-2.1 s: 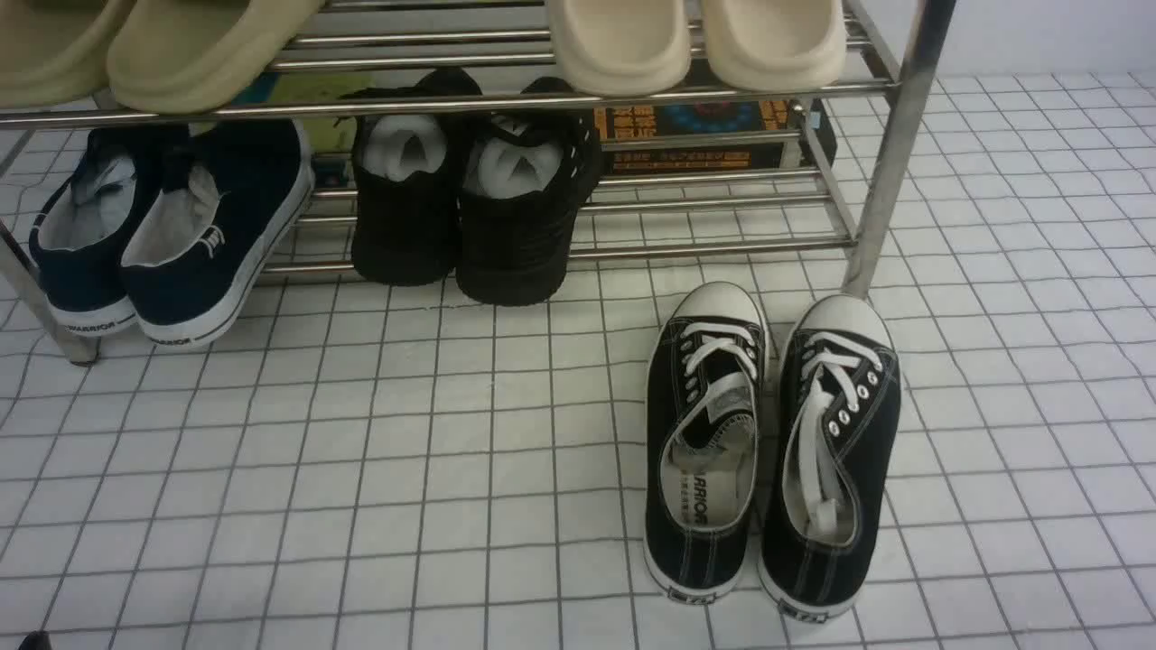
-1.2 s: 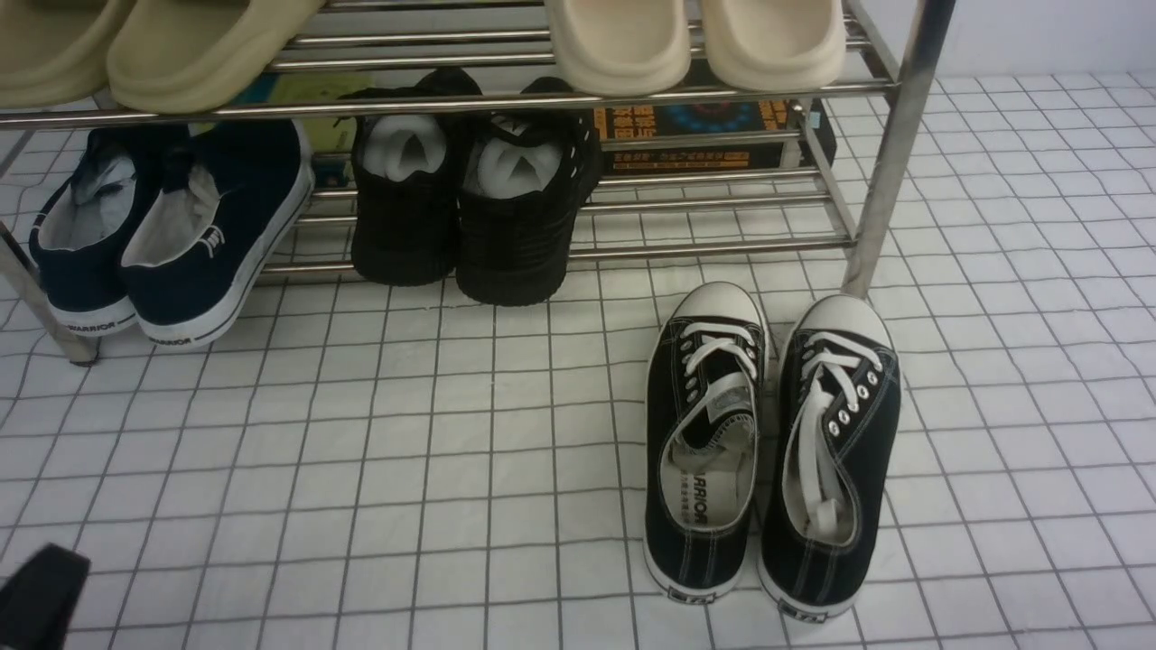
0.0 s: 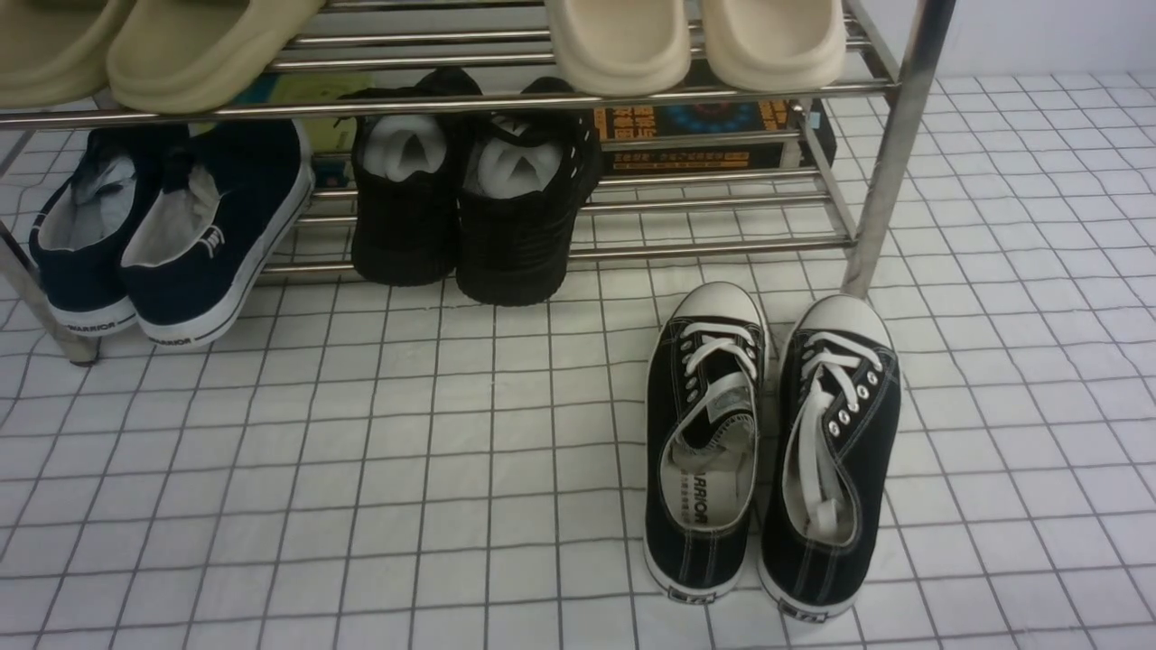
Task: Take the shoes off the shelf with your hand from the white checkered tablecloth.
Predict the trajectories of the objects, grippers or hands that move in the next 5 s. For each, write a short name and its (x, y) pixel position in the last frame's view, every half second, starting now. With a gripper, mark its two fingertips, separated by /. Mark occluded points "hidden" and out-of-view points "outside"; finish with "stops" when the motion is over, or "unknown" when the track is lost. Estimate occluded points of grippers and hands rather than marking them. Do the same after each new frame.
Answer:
navy slip-on shoe: (219, 218) (219, 218) (219, 218) (219, 218) (217, 220) (216, 221) (214, 236) (209, 274) (256, 332) (316, 395) (335, 424)
robot's left gripper: outside (157, 508)/(157, 508) (166, 302)/(169, 301) (183, 261)/(239, 259) (186, 252)/(242, 258) (209, 248)/(241, 254) (211, 247)/(241, 252) (224, 268)/(232, 268) (238, 357)/(246, 355) (342, 393)/(350, 394) (367, 432)/(386, 432)

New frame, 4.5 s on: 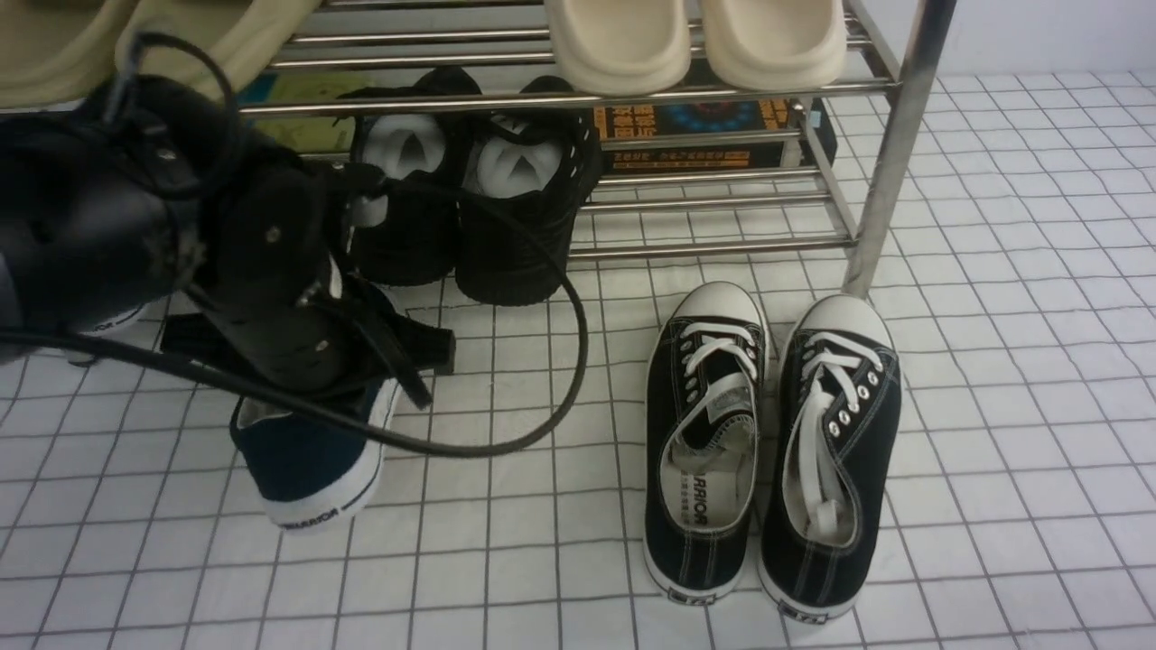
navy slip-on shoe: (316, 395) (335, 424) (352, 451) stops
navy slip-on shoe: (112, 215) (112, 215) (112, 215) (112, 215) (112, 215) (112, 215) (112, 214) (114, 209) (154, 209) (95, 314) (95, 418)
robot's left gripper: (342, 393)/(350, 394) (367, 432)/(386, 432) (290, 292)/(311, 294) outside outside/(10, 216) (29, 287)/(71, 237) (49, 288)/(88, 237) (57, 294)/(96, 248) (75, 283)/(82, 277) outside outside

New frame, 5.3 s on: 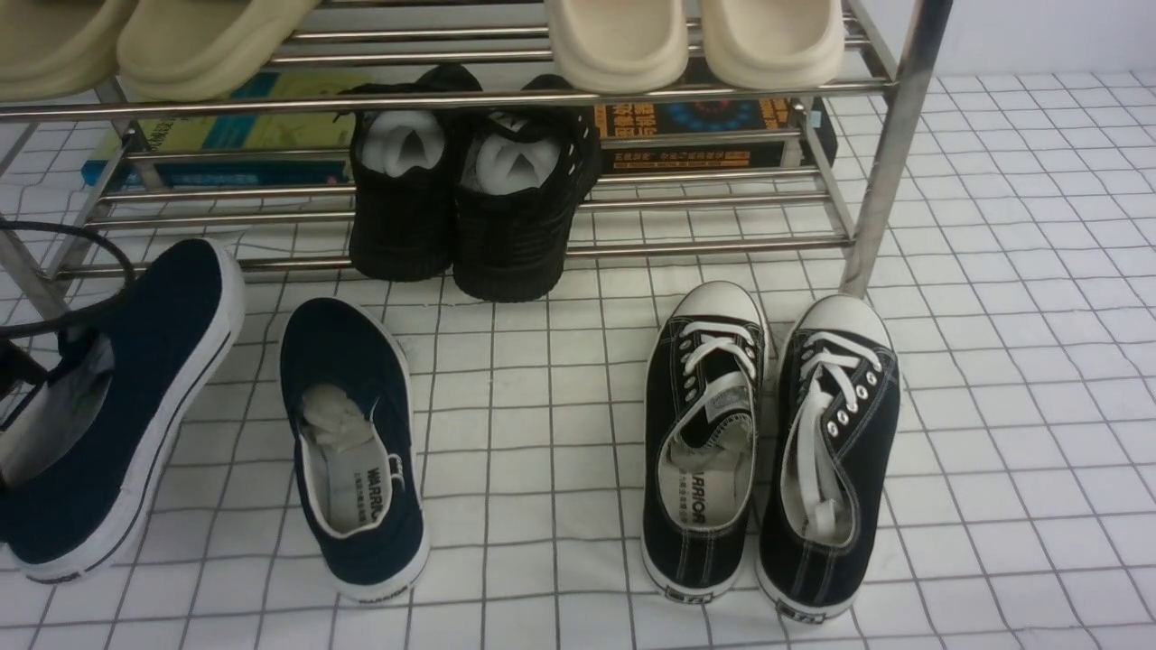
navy slip-on shoe: (117, 412) (140, 419) (163, 427) (186, 435) (186, 436) (189, 436) (190, 443) (181, 475) (191, 482) stops
robot's left gripper: (6, 520)/(16, 511) (46, 504)/(70, 479) (54, 528)/(105, 490) (19, 494)/(78, 468) (87, 498)/(138, 477) (93, 497)/(144, 474) (117, 520)/(164, 500) (122, 544)/(129, 541) (117, 531)/(138, 522) (2, 452)/(50, 438) outside

